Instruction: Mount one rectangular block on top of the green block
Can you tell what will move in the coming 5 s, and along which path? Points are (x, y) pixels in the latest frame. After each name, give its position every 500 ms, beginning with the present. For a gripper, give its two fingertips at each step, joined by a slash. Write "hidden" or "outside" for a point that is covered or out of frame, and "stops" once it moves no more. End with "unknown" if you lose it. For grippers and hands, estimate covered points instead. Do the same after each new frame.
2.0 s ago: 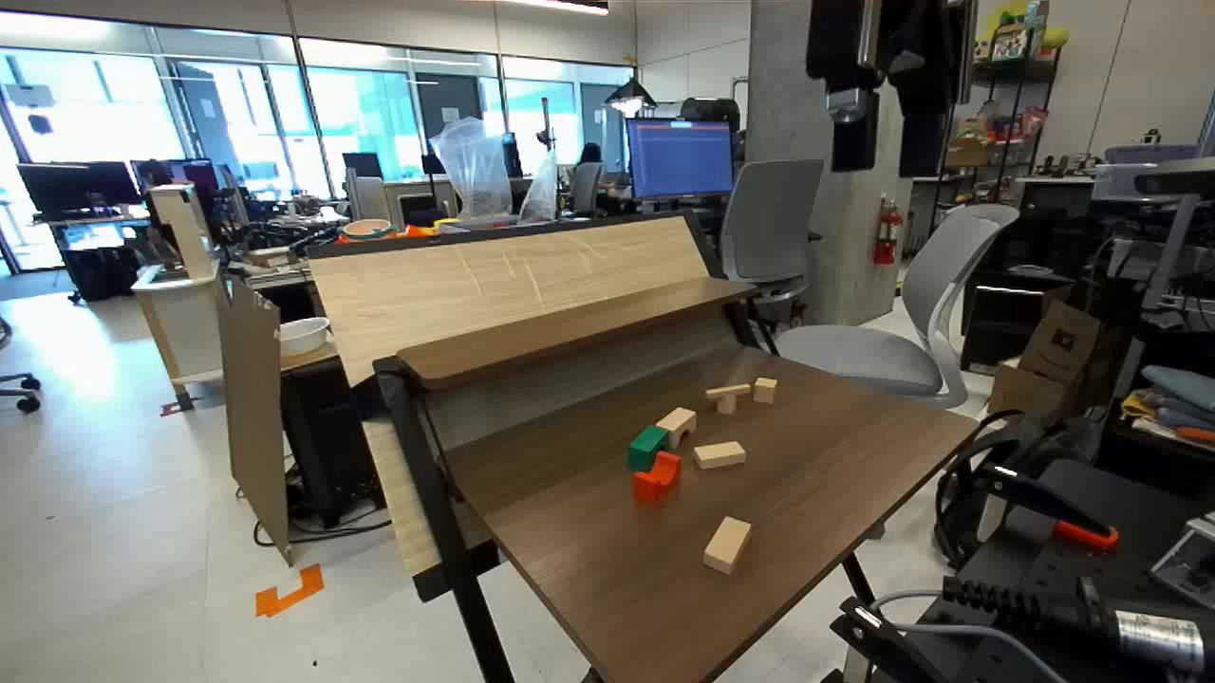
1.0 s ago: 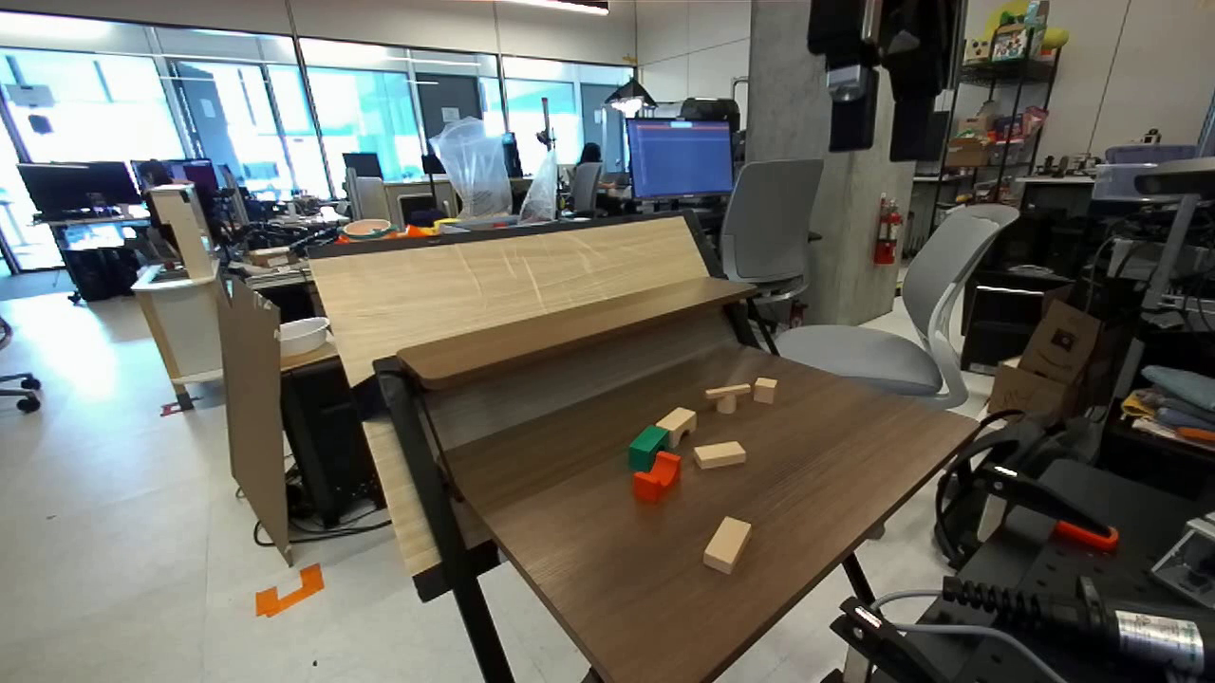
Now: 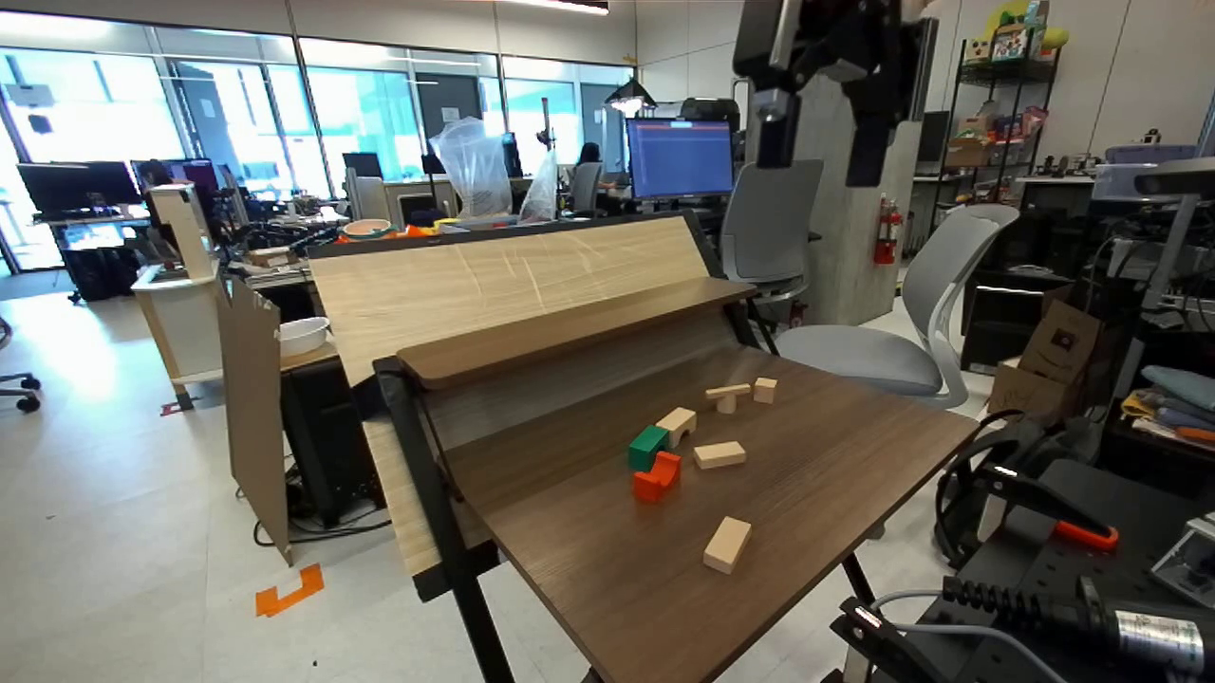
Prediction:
natural wooden arch block: (676, 427) (676, 427) (676, 427) (676, 427) (676, 427) (676, 427) (676, 427) (676, 427) (669, 423) (646, 405) (623, 397)
gripper: (860, 185)/(779, 169) (776, 240)/(689, 225) (740, 286)/(668, 263) (739, 331)/(682, 305) (747, 383)/(699, 358) (725, 405)/(679, 383) (709, 416)/(665, 394) (705, 433)/(662, 415) (686, 430)/(668, 423) (664, 412)/(646, 406) (638, 404)/(618, 398)

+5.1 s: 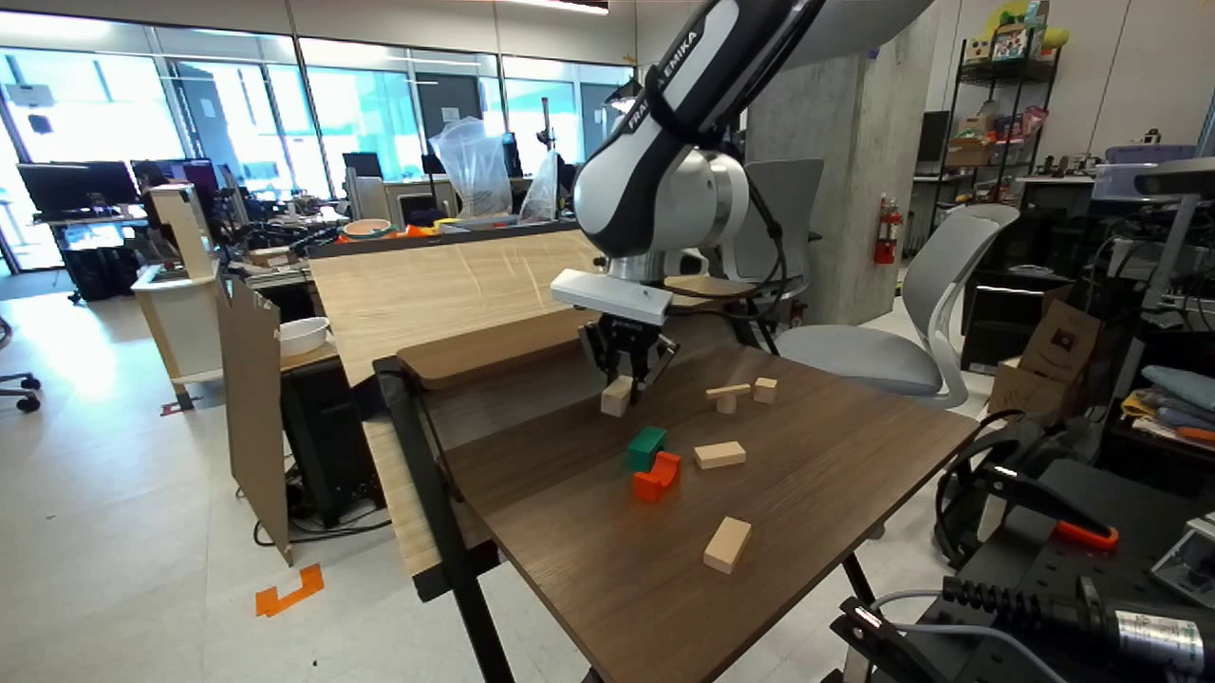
natural wooden arch block: (617, 395) (626, 399) (635, 404) (641, 420) stops
gripper: (633, 398)/(613, 393) (637, 398)/(616, 392) (652, 410)/(631, 405) (662, 429)/(640, 424) stops

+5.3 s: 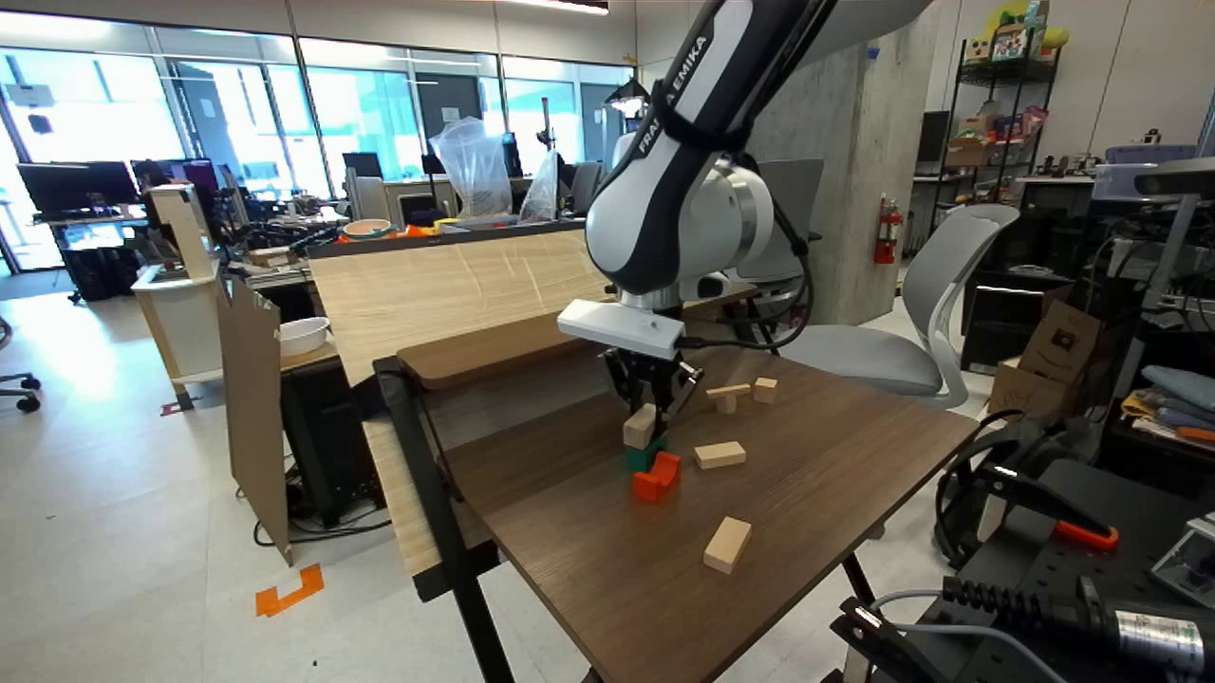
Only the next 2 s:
gripper: (660, 430)/(639, 424) (662, 433)/(641, 427) (669, 433)/(634, 423) (659, 387)/(600, 368) (662, 362)/(599, 345)

